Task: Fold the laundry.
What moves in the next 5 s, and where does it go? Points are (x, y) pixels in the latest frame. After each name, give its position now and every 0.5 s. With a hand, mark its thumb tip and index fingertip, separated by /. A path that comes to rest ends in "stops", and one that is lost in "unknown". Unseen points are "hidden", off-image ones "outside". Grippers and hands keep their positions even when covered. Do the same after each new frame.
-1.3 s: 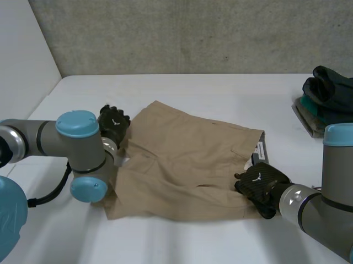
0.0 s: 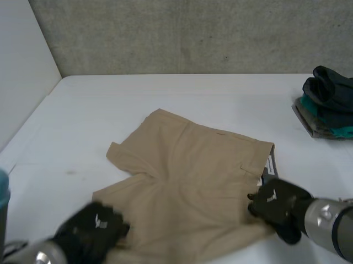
khaki shorts: (185, 186) (194, 162) (200, 148) (210, 152) (192, 150) (183, 157) (182, 159) (180, 158) (179, 158) (205, 96) (232, 34)
left robot hand: (121, 243)/(128, 227) (140, 160)/(147, 130) (148, 125)/(159, 81) (141, 137)/(153, 87) (126, 133)/(134, 79) (154, 146)/(164, 94) (166, 145)/(184, 91) (171, 140)/(199, 81) (176, 135)/(213, 72) (178, 128)/(215, 60) (180, 120)/(217, 48)
right robot hand: (268, 221)/(251, 208) (260, 159)/(249, 141) (258, 151)/(250, 119) (291, 161)/(281, 134) (181, 174)/(170, 160) (199, 157)/(185, 116) (210, 162)/(192, 115) (209, 176)/(187, 129) (207, 190)/(181, 142) (234, 115)/(219, 77) (261, 40)/(256, 12)

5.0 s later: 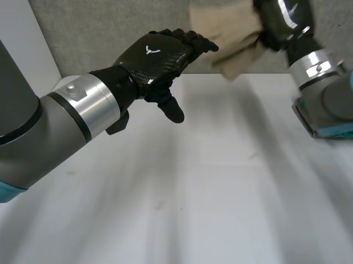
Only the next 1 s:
khaki shorts: (232, 34) (335, 59) (336, 86)
left robot hand: (180, 120)/(217, 48) (181, 125)/(217, 55) (183, 131)/(218, 62)
right robot hand: (261, 40)/(256, 12) (307, 59)/(306, 36) outside

